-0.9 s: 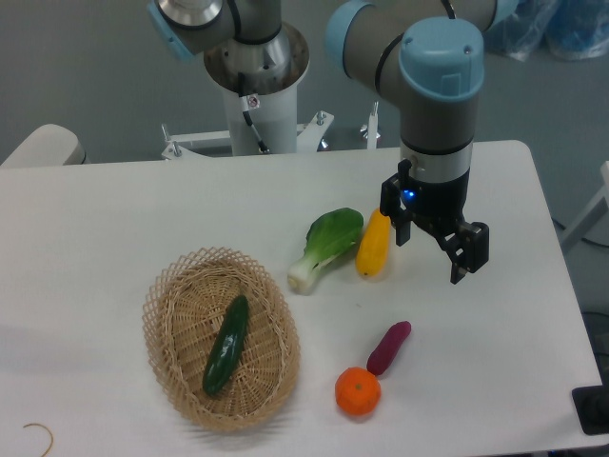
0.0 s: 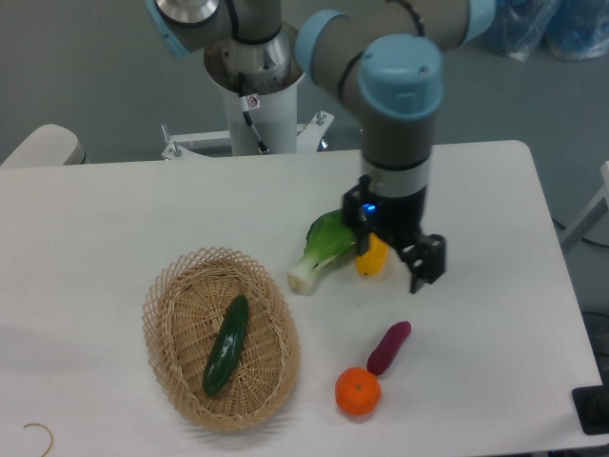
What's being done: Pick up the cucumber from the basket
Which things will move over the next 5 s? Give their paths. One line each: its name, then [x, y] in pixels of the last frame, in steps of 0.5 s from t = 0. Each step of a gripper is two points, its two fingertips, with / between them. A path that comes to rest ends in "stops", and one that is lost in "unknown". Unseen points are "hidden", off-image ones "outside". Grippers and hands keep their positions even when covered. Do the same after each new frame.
dark green cucumber: [226, 345] [226, 345] [226, 345] [226, 345] [226, 345] [226, 345] [225, 347] [231, 350] [263, 351] [350, 318] [433, 277]
gripper: [418, 288]/[370, 252] [325, 302]/[276, 270] [277, 297]/[227, 274] [262, 325]/[212, 309] [258, 335]/[212, 319] [254, 340]/[208, 324] [242, 341]/[218, 333] [238, 345]/[222, 339] [267, 352]/[249, 345] [364, 316]/[345, 306] [457, 270]/[438, 258]

